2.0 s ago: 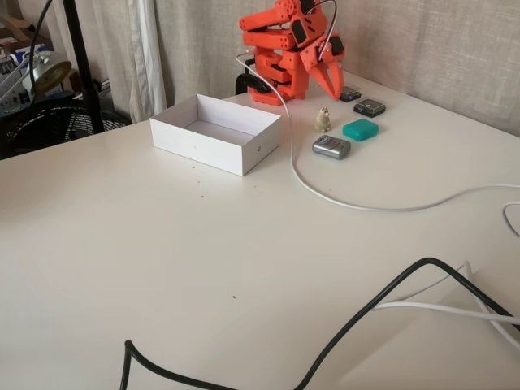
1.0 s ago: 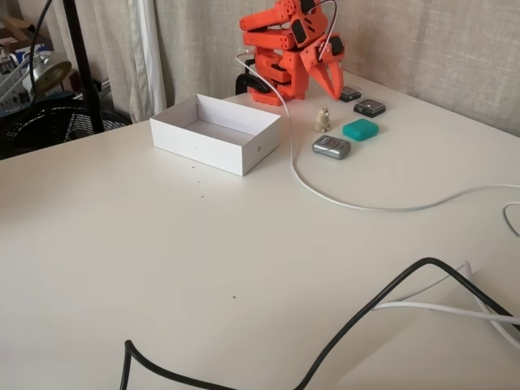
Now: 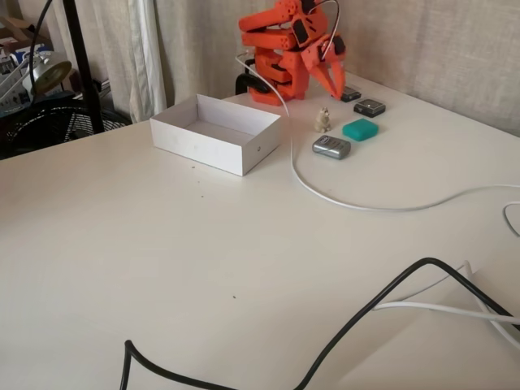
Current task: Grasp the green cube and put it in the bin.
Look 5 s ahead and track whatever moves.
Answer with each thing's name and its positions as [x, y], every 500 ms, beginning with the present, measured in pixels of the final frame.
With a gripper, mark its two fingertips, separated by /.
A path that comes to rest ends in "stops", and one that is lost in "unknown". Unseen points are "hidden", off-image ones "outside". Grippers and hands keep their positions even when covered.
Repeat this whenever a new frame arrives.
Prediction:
teal green block: [360, 130] [360, 130] [360, 130] [360, 130] [360, 130] [360, 130] [360, 130] [360, 130] [357, 128] [306, 111] [256, 93]
orange robot gripper: [337, 100]/[340, 97] [385, 56]/[413, 37] [401, 52]/[437, 39] [383, 93]/[420, 90] [366, 101]/[400, 104] [348, 110]/[380, 118] [343, 122]/[379, 133] [343, 127]/[375, 139] [344, 124]/[368, 136] [299, 107]/[313, 117] [255, 90]/[257, 97]

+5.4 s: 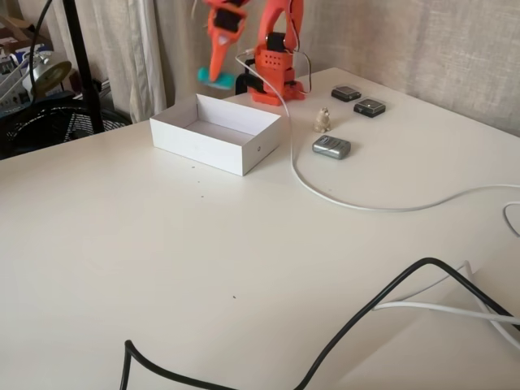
teal green block: [216, 79] [213, 103] hidden hidden hidden hidden hidden hidden hidden hidden hidden
orange robot gripper: [219, 76]/[213, 81] [216, 100]/[210, 107] [218, 102]/[213, 108] [260, 95]/[265, 92] [313, 86]/[331, 73] [355, 81]/[381, 60] [349, 88]/[367, 73] [343, 95]/[353, 87] [339, 100]/[342, 97] stops

